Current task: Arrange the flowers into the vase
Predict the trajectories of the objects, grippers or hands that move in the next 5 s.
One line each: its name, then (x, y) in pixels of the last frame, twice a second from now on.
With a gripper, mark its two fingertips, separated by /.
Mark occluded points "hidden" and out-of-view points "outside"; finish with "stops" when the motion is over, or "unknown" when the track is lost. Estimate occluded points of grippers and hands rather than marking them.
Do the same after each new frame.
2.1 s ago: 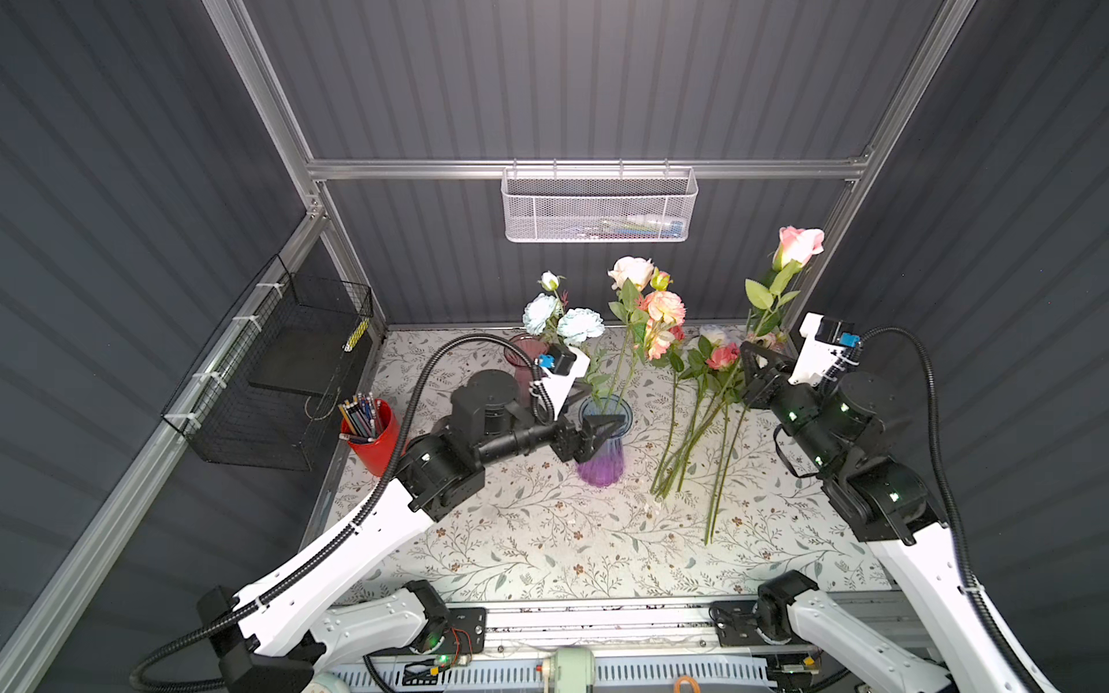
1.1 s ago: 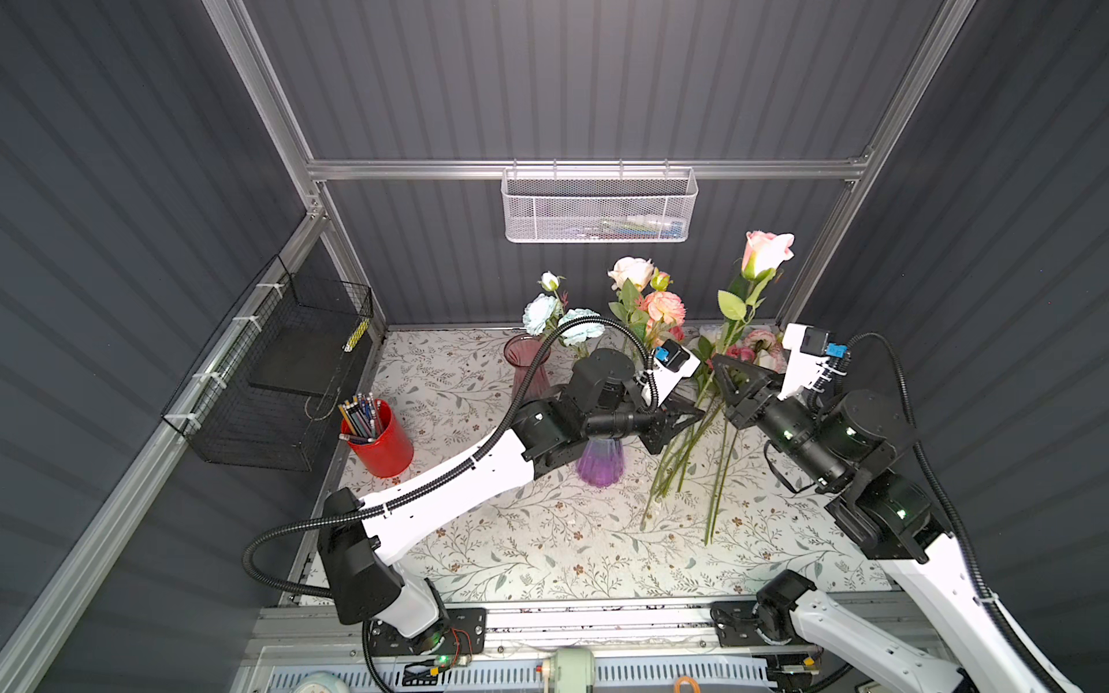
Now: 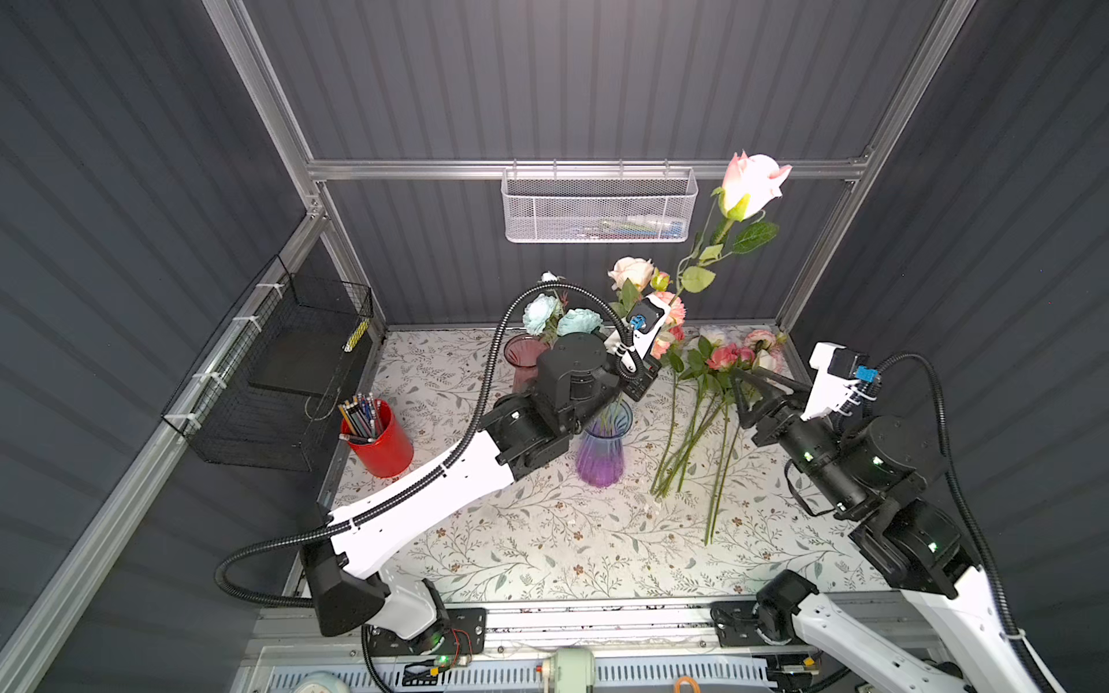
pale pink rose: (686, 282) (665, 333) (655, 372) stops
coral rose: (714, 424) (714, 424) (714, 424) (714, 424) (715, 424) (718, 424) (729, 402) (749, 356) (770, 312) (729, 266) (652, 256)
left gripper: (657, 353)/(650, 350) (648, 382)/(641, 379) (634, 379)/(614, 375) (580, 374)/(553, 378) (513, 397)/(497, 412) (529, 433)/(512, 443) (534, 439)/(516, 445) (536, 436)/(518, 443) (541, 439)/(523, 447) (539, 437)/(520, 446) (529, 440)/(512, 449)
right gripper: (733, 376)/(756, 367) (733, 379)/(757, 370) (730, 385)/(753, 377) (734, 391)/(754, 384) (726, 407)/(742, 402) (717, 416)/(729, 418) (726, 400)/(735, 400) (744, 372)/(751, 369) (752, 338)/(760, 334) (711, 308)/(719, 303) (645, 295)/(652, 291)

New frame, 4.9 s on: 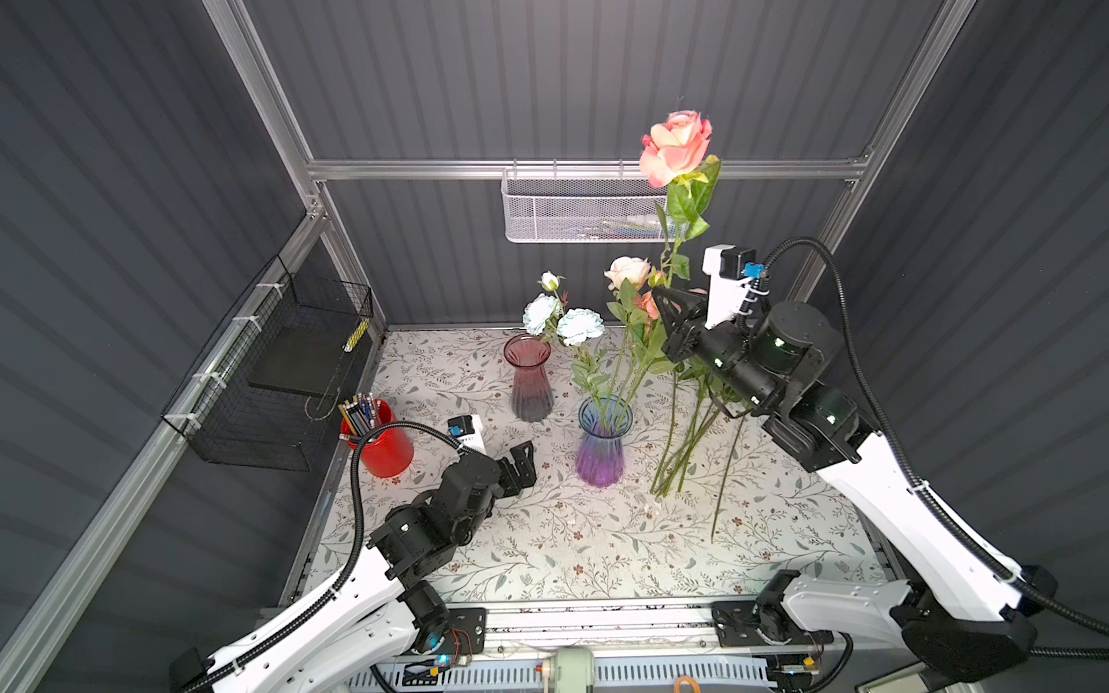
coral rose: (659, 251) (624, 277) (591, 352) stops
white rosebud: (738, 433) (738, 433) (738, 433) (738, 433) (738, 433) (738, 433) (738, 433) (743, 424) (771, 357) (771, 274) (669, 260)
left gripper: (530, 440)/(513, 449) (525, 440)/(506, 450) (528, 442)/(511, 449) (543, 445)/(523, 450) (566, 449)/(543, 451) (596, 459)/(561, 449) (600, 463)/(563, 449) (593, 461)/(554, 447) (548, 433)/(521, 444) (487, 435)/(470, 449) (482, 435)/(464, 449)
right gripper: (652, 291)/(659, 288) (620, 310)/(627, 307) (607, 357)/(616, 354) (647, 374)/(665, 373) (703, 400)/(720, 403) (736, 409)/(752, 416) (735, 418)/(749, 424) (738, 412)/(747, 416) (754, 381)/(761, 378) (738, 296)/(745, 291) (650, 281)/(657, 276)

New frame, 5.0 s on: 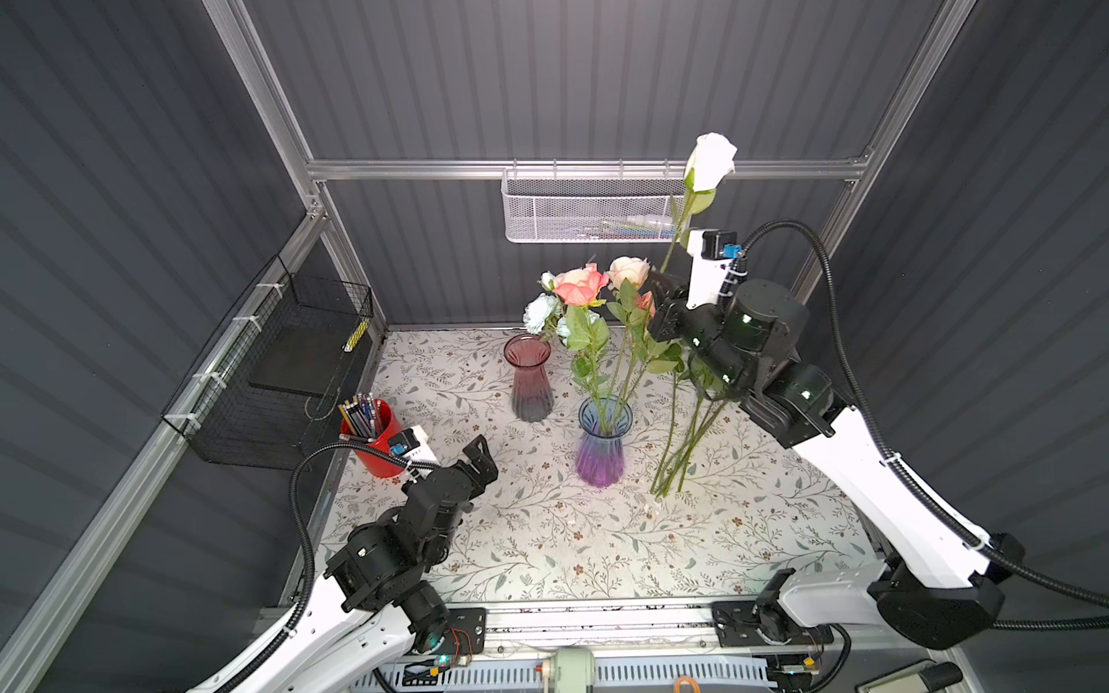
pale pink rose: (655, 366) (655, 366) (655, 366) (655, 366) (650, 362) (636, 352) (633, 350) (639, 332) (643, 297) stops
coral rose: (591, 353) (589, 353) (587, 353) (587, 353) (587, 354) (587, 355) (584, 357) (589, 337) (592, 296) (596, 290) (603, 288)
white rosebud: (669, 260) (635, 316) (615, 352) (613, 352) (613, 352) (612, 353) (607, 355) (613, 334) (615, 294) (618, 289) (628, 289)
blue-purple glass vase: (601, 444) (601, 444) (601, 444) (601, 444) (601, 444) (601, 444) (601, 444) (606, 419) (610, 375) stops
light blue flower spray: (574, 353) (574, 353) (574, 353) (574, 353) (573, 354) (570, 357) (565, 360) (570, 341) (575, 301) (577, 293) (580, 293)
peach flower spray: (634, 338) (634, 338) (634, 338) (634, 338) (629, 336) (615, 333) (610, 333) (617, 315) (622, 281) stops
left gripper: (482, 435)/(464, 449) (491, 436)/(474, 449) (504, 438)/(487, 449) (516, 441)/(500, 449) (521, 442)/(503, 451) (518, 444)/(501, 452) (512, 445)/(494, 455) (508, 445)/(491, 455) (505, 444)/(487, 454) (511, 437)/(495, 446) (514, 429)/(499, 437)
right gripper: (650, 281)/(657, 275) (626, 321)/(635, 317) (627, 355)/(645, 350) (639, 386)/(654, 375) (627, 408)/(636, 388) (619, 418)/(624, 395) (617, 414)/(622, 400) (621, 392)/(627, 379) (624, 351)/(629, 339) (624, 343)/(629, 331) (627, 348)/(634, 328)

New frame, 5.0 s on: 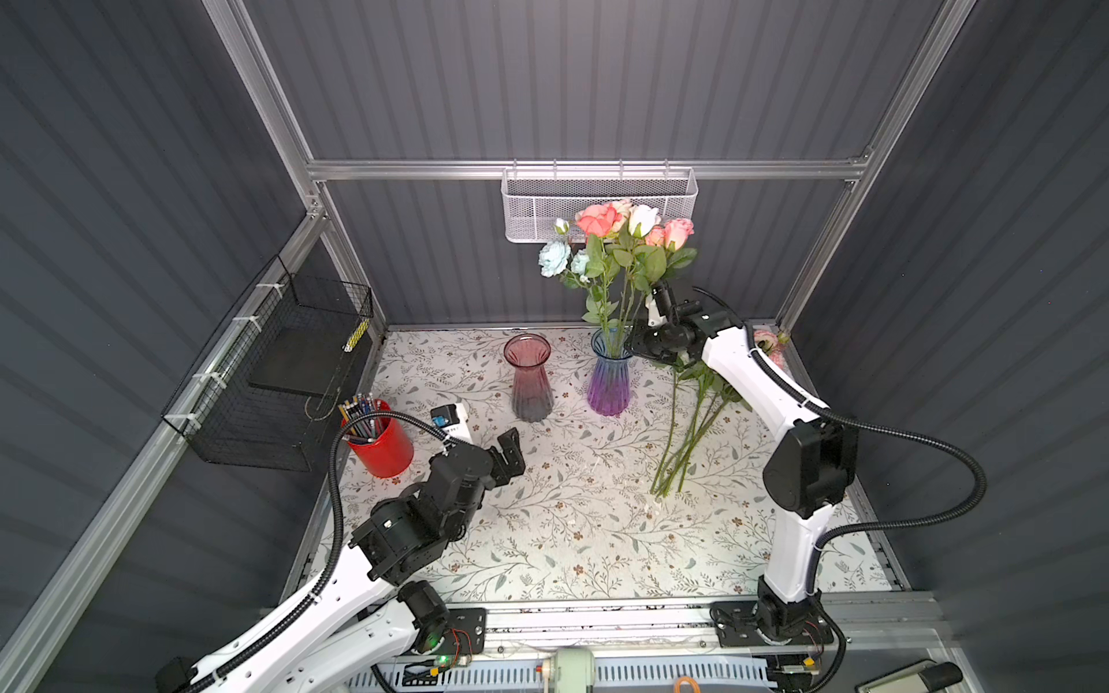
red glass vase: (530, 378) (530, 378) (530, 378) (530, 378) (529, 379) (527, 367) (526, 379) (570, 431) (595, 456) stops
left gripper: (515, 428)/(499, 437) (529, 405)/(515, 414) (513, 346)/(502, 327) (523, 359)/(516, 338) (520, 357)/(513, 350) (518, 359)/(511, 352) (517, 369)/(510, 362) (556, 419)/(549, 412) (585, 437)/(579, 436) (597, 431)/(587, 431) (585, 411)/(584, 392)
right gripper: (627, 348)/(634, 327) (650, 364)/(664, 346) (702, 395)/(719, 386) (705, 400)/(723, 393) (709, 405)/(726, 398) (712, 407)/(730, 400) (712, 406)/(730, 400) (717, 396)/(734, 391) stops

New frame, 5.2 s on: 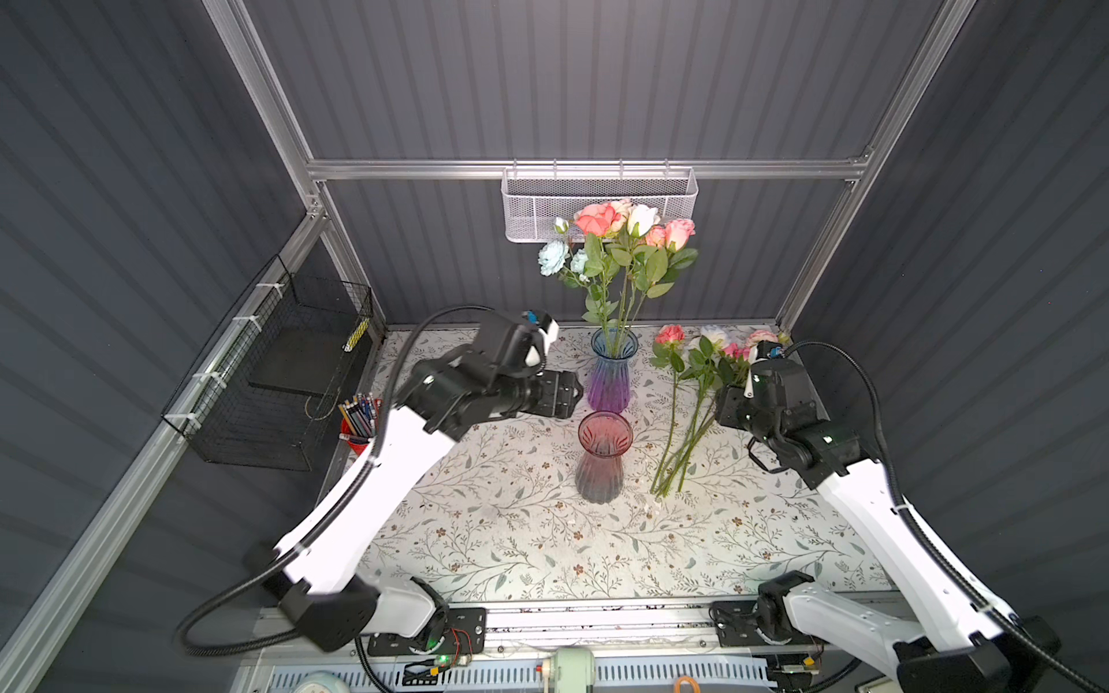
white open rose: (702, 398) (702, 398) (702, 398) (702, 398) (702, 398) (705, 386) (717, 358) (729, 325) (714, 281) (676, 269) (666, 261)
left gripper: (580, 404)/(582, 378) (523, 416)/(520, 385) (523, 419)/(520, 388) (523, 419)/(520, 388) (523, 419)/(520, 388) (523, 419)/(520, 388) (523, 423)/(521, 392) (537, 411)/(521, 396) (560, 411)/(531, 400) (571, 418)/(540, 400) (572, 418)/(541, 400)
right gripper: (716, 397)/(731, 388) (707, 397)/(723, 397) (709, 392)/(724, 398) (704, 386)/(717, 395) (698, 388)/(707, 393) (705, 376)/(712, 379) (713, 363)/(719, 362) (722, 340)/(729, 336) (705, 306)/(712, 302) (667, 293)/(674, 290) (659, 288)/(666, 285)

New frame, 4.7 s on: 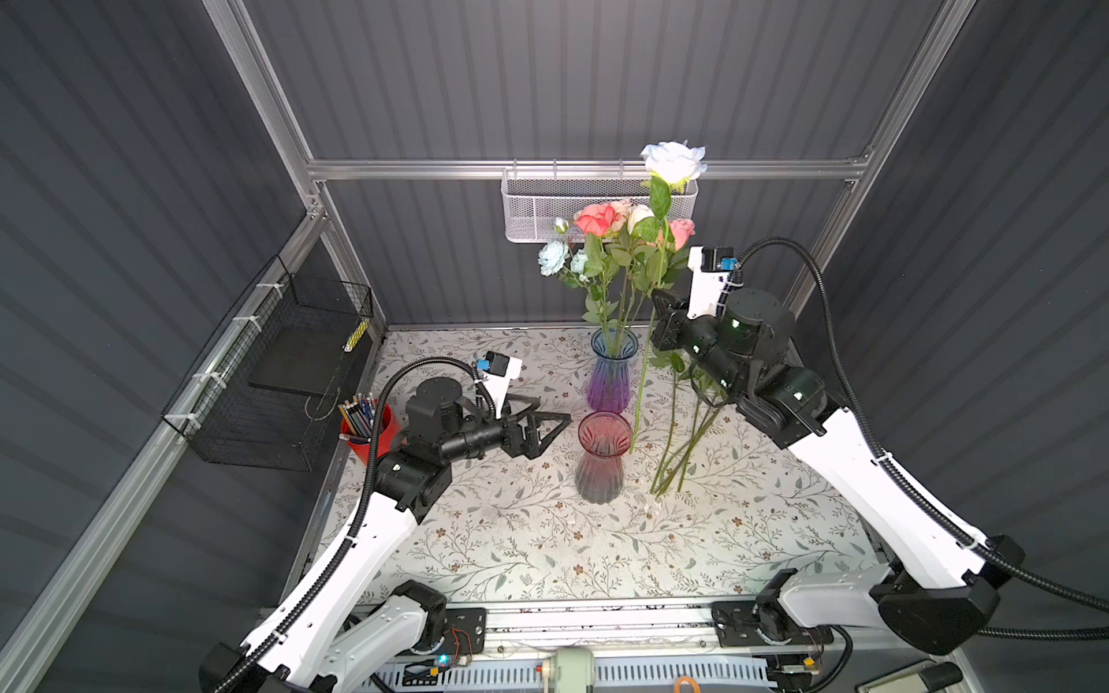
white open rose: (659, 274) (670, 253) (638, 291) (606, 341) (600, 355) stops
cream open rose: (697, 412) (697, 412) (697, 412) (697, 412) (697, 412) (697, 412) (697, 412) (699, 405) (710, 354) (721, 324) (712, 324)
left gripper: (572, 418)/(541, 400) (572, 418)/(541, 400) (572, 418)/(541, 400) (572, 418)/(541, 400) (572, 418)/(541, 400) (575, 420)/(545, 403) (577, 421)/(548, 405) (577, 420)/(547, 405) (571, 412)/(540, 397) (606, 405)/(575, 383) (679, 419)/(655, 397)
right gripper: (652, 295)/(659, 291) (663, 284)/(670, 281) (636, 320)/(643, 317) (606, 373)/(621, 369) (656, 366)/(677, 361) (687, 379)/(705, 381) (688, 397)/(703, 404) (691, 398)/(699, 401) (703, 365)/(710, 362) (710, 343)/(717, 340) (693, 357)/(700, 353)

